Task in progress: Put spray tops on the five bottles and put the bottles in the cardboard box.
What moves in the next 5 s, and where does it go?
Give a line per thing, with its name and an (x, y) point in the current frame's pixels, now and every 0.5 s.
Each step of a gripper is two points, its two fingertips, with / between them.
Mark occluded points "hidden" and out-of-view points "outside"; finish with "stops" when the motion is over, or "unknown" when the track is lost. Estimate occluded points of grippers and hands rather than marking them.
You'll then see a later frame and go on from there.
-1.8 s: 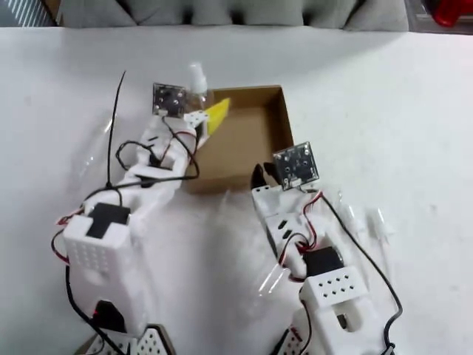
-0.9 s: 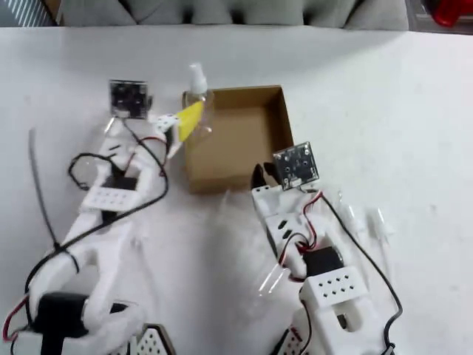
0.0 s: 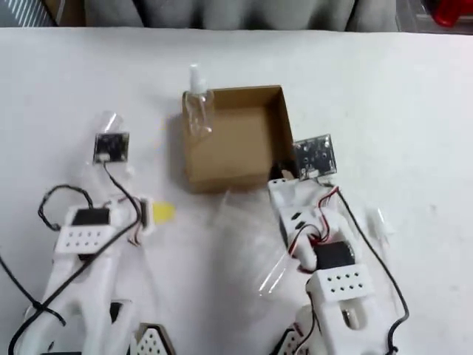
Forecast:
clear plastic bottle: (275, 268) (275, 268) (275, 268) (275, 268) (271, 268) (247, 262) (206, 226) (198, 222) (190, 219) stops
left gripper: (109, 191)/(174, 210) (108, 195)/(176, 207) (108, 199)/(153, 205) (108, 203)/(135, 204) (108, 202)/(134, 203) (107, 202)/(134, 203) (106, 202)/(133, 203) (105, 202)/(131, 202) (103, 203)/(129, 202) (107, 202)/(134, 201) (113, 201)/(144, 202)
right gripper: (276, 163)/(283, 161) (310, 216)/(329, 203) (299, 242)/(310, 211) (287, 268)/(293, 223) (271, 285)/(281, 248) (247, 278)/(257, 244) (207, 242)/(223, 214) (191, 238)/(212, 210) (175, 234)/(201, 207) (243, 224)/(270, 201) (304, 222)/(331, 203)

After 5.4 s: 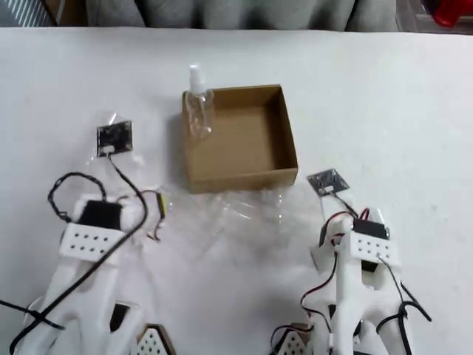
clear plastic bottle: (189, 220) (189, 220) (187, 223) (178, 228) (178, 232) (182, 234) (183, 235) (182, 236) (178, 235) (174, 235) (170, 234)
left gripper: (129, 201)/(165, 203) (149, 206)/(208, 205) (154, 209)/(209, 210) (155, 216)/(202, 222) (152, 215)/(197, 223) (150, 210)/(199, 216) (155, 208)/(206, 214) (164, 211)/(211, 219) (162, 212)/(204, 221) (161, 214)/(197, 222) (158, 214)/(191, 223)

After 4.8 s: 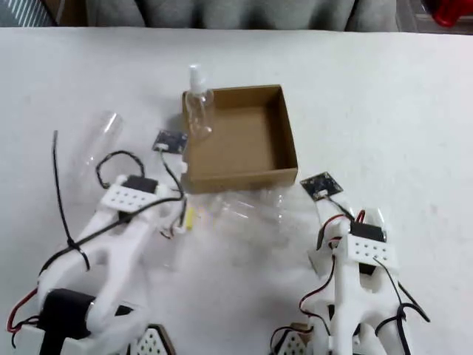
clear plastic bottle: (172, 234) (168, 234) (170, 235) (171, 236) (171, 236) (171, 236) (171, 236) (170, 236) (169, 235) (163, 233) (157, 231)
left gripper: (160, 214)/(193, 223) (154, 212)/(187, 223) (153, 204)/(197, 219) (154, 205)/(195, 219) (160, 209)/(199, 224) (160, 210)/(199, 224) (161, 210)/(199, 224) (162, 212)/(196, 225) (163, 214)/(192, 226) (156, 211)/(186, 221) (151, 209)/(181, 218)
right gripper: (326, 247)/(351, 233) (326, 247)/(351, 233) (326, 247)/(351, 233) (326, 247)/(351, 233) (326, 247)/(351, 233) (326, 247)/(351, 233) (326, 247)/(351, 233) (326, 247)/(351, 233) (326, 247)/(351, 233) (347, 237)/(374, 224) (365, 229)/(393, 217)

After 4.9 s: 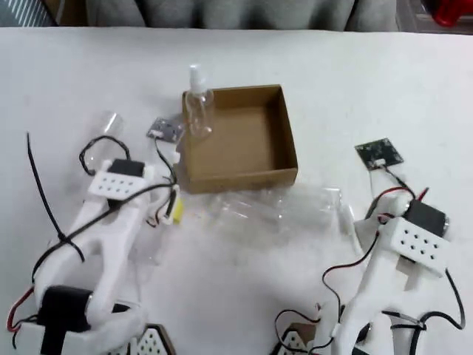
clear plastic bottle: (157, 231) (157, 231) (157, 231) (157, 230) (146, 200) (142, 161) (166, 144) (203, 173) (202, 177) (191, 172) (191, 172)
white spray top: hidden hidden hidden hidden hidden (373, 146) (355, 104) (318, 62) (254, 48) (239, 56) (215, 75)
left gripper: (151, 209)/(181, 218) (150, 209)/(179, 217) (149, 209)/(178, 216) (149, 207)/(178, 215) (136, 188)/(175, 195) (122, 151)/(165, 156) (147, 130)/(194, 143) (187, 156)/(228, 172) (187, 160)/(225, 175) (177, 154)/(217, 165) (177, 154)/(217, 165)
right gripper: (364, 229)/(392, 217) (370, 226)/(395, 217) (373, 225)/(390, 218) (386, 213)/(401, 206) (381, 204)/(398, 196) (365, 149)/(388, 144) (340, 91)/(370, 93) (299, 45)/(344, 44) (233, 32)/(276, 24) (220, 42)/(256, 32) (194, 63)/(227, 52)

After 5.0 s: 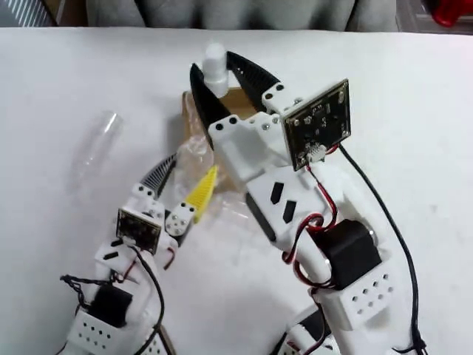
clear plastic bottle: (191, 172) (191, 172) (191, 172) (191, 172) (191, 172) (191, 172) (191, 172) (188, 169) (179, 156) (175, 151) (176, 151)
white spray top: (215, 75) (205, 93) (194, 118) (197, 128) (198, 128) (200, 128) (200, 128) (196, 126) (176, 109) (164, 101) (160, 100)
left gripper: (177, 154)/(217, 165) (177, 154)/(217, 165) (177, 154)/(217, 165) (177, 154)/(217, 165) (177, 154)/(217, 165) (177, 154)/(217, 165) (177, 154)/(216, 167) (172, 153)/(210, 164) (161, 138)/(199, 144) (155, 135)/(191, 135) (155, 136)/(191, 135)
right gripper: (194, 63)/(227, 52) (185, 83)/(213, 71) (176, 112)/(201, 100) (180, 119)/(215, 98) (179, 110)/(196, 97) (184, 109)/(192, 104) (203, 98)/(212, 94) (240, 150)/(248, 147) (237, 182)/(244, 179) (193, 202)/(201, 196) (168, 215)/(176, 207)

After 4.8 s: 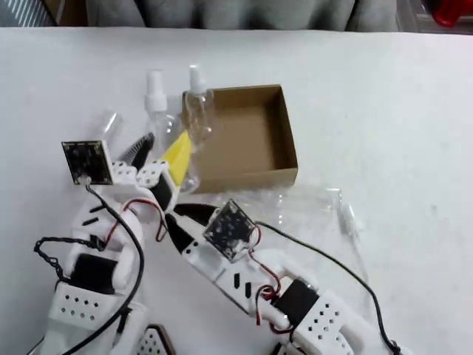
assembled clear spray bottle: (199, 106) (199, 106) (199, 106) (199, 106) (199, 106) (199, 106) (199, 106) (199, 104) (198, 100) (197, 97) (196, 93)
clear plastic bottle: (172, 148) (181, 156) (187, 162) (187, 157) (187, 149) (191, 139) (195, 130) (197, 123) stops
white spray top: (157, 96) (165, 105) (165, 118) (161, 126) (170, 118) (183, 105) (193, 93) stops
left gripper: (152, 133)/(187, 130) (159, 141)/(196, 141) (163, 148)/(201, 151) (161, 146)/(200, 149) (164, 136)/(203, 141) (172, 127)/(210, 131) (179, 118)/(216, 121) (181, 113)/(217, 115) (183, 113)/(216, 116) stops
right gripper: (167, 214)/(174, 207) (170, 218)/(179, 207) (178, 213)/(187, 201) (196, 206)/(202, 199) (228, 192)/(233, 189) (272, 168)/(278, 168) (301, 154)/(307, 155) (296, 155)/(303, 155) (281, 158)/(288, 157) (269, 160)/(276, 160) (269, 160)/(276, 160)

